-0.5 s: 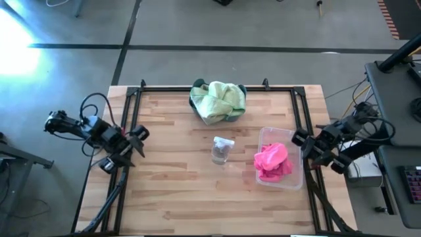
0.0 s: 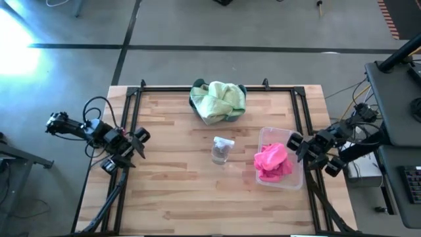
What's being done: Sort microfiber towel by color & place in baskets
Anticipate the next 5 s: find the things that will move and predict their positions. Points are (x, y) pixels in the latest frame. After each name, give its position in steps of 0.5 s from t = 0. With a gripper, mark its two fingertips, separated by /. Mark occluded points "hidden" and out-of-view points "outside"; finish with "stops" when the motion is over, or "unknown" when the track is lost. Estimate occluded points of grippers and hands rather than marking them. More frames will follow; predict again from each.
robot's left gripper: (144, 160)/(136, 167) (143, 160)/(135, 168) (147, 160)/(140, 167) (156, 156)/(151, 163) (162, 158)/(158, 165) (167, 143)/(166, 151) (167, 143)/(166, 151) (167, 143)/(166, 151) (167, 143)/(166, 151) (158, 135)/(157, 143) (158, 121)/(159, 128)
robot's right gripper: (300, 171)/(292, 166) (298, 171)/(291, 167) (296, 172)/(289, 167) (293, 172)/(287, 168) (287, 172)/(282, 167) (270, 159)/(269, 153) (270, 159)/(269, 153) (271, 159)/(269, 153) (270, 159)/(269, 153) (268, 152)/(267, 146) (267, 128)/(269, 123)

